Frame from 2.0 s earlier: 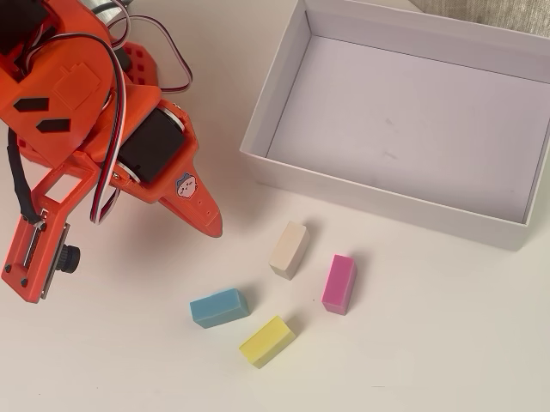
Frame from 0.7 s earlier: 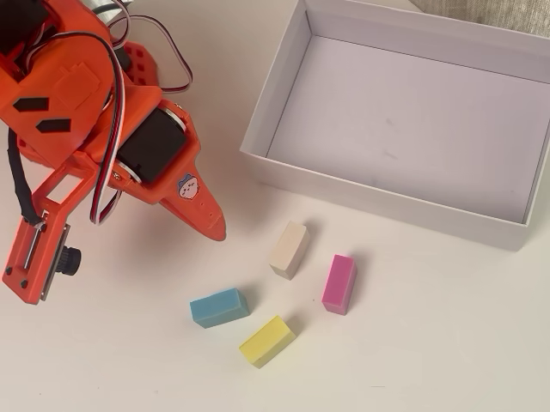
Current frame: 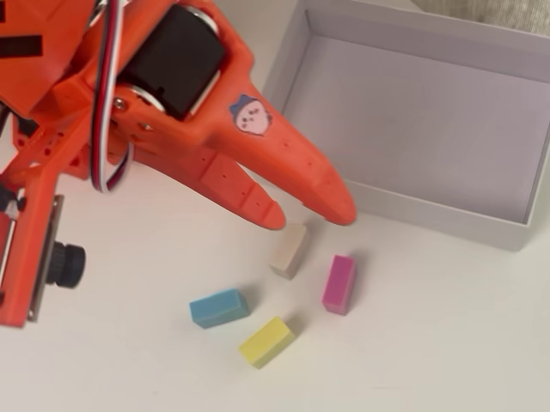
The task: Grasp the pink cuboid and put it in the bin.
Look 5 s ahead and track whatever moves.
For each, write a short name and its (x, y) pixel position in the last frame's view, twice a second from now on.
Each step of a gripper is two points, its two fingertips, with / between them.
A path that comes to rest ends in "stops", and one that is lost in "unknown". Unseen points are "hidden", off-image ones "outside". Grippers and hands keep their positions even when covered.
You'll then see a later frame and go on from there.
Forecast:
pink cuboid: (339, 284) (339, 284) (339, 284) (339, 284) (339, 284) (339, 284) (339, 284) hidden (441, 81) hidden (438, 145)
gripper: (273, 217)/(326, 221) (334, 276)/(407, 279) (310, 286)/(377, 298) (307, 287)/(370, 299) (310, 289)/(368, 300) (320, 294)/(357, 301) (331, 295)/(347, 298) (339, 303)/(352, 306) (417, 67)/(432, 60) (368, 85)/(399, 69) (435, 113)/(496, 69)

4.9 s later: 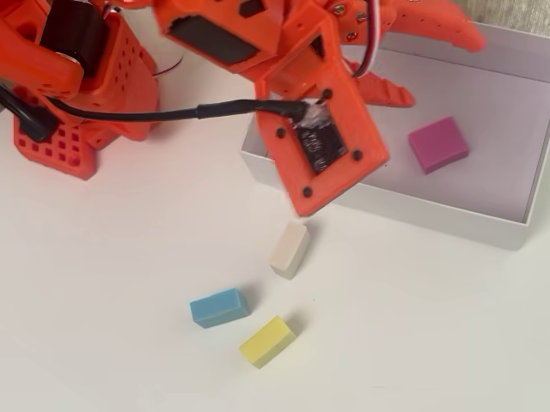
gripper: (413, 97)/(474, 57) (299, 239)/(317, 223) (240, 235)/(272, 246) (224, 225)/(246, 235) (221, 222)/(221, 222) stops

